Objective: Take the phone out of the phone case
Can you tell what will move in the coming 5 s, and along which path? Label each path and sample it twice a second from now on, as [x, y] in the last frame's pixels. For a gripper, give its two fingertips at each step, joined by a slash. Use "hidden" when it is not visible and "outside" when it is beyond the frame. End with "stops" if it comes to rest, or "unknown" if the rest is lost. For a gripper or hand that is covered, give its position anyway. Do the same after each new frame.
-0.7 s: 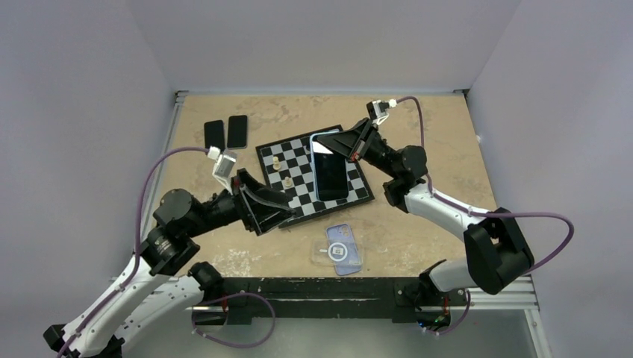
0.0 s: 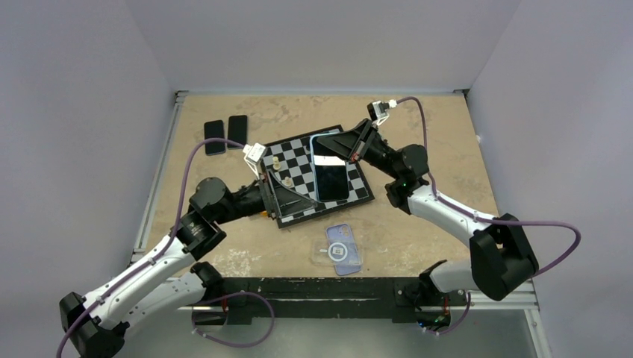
black smartphone: [329, 168] [329, 169] [329, 172] [323, 166] [310, 154] [309, 154] [311, 160] [285, 158] [217, 139] [192, 150] [197, 151]
light blue phone case: [329, 168] [329, 169] [329, 172] [323, 166] [310, 154] [309, 143] [312, 117] [334, 103] [356, 136] [358, 179] [356, 214]
robot's left gripper: [315, 202]/[317, 203] [321, 200]/[324, 199] [329, 195]/[330, 195] [324, 191]/[324, 191] [312, 181]/[312, 181] [313, 177]/[313, 177] [313, 175]/[314, 175] [295, 193]/[295, 193] [211, 165]/[212, 165] [197, 164]/[198, 164] [201, 163]/[203, 161]
robot's right gripper: [318, 138]/[317, 139] [317, 140]/[316, 140] [317, 143]/[316, 144] [320, 163]/[319, 158] [330, 193]/[328, 180] [322, 187]/[321, 181] [315, 170]/[315, 169] [345, 108]/[346, 108] [365, 153]/[367, 153] [368, 202]/[370, 201] [365, 238]/[366, 238]

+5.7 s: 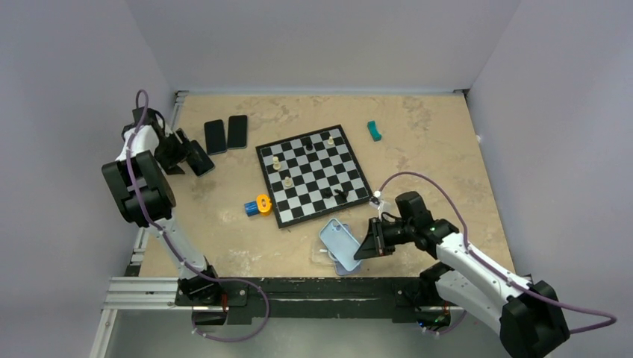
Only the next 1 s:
robot's left gripper: [185, 172]/[201, 160] [193, 149]/[214, 138] [221, 146]/[247, 143]
robot's right gripper: [355, 257]/[356, 257] [352, 260]/[359, 259] [358, 228]/[379, 226]

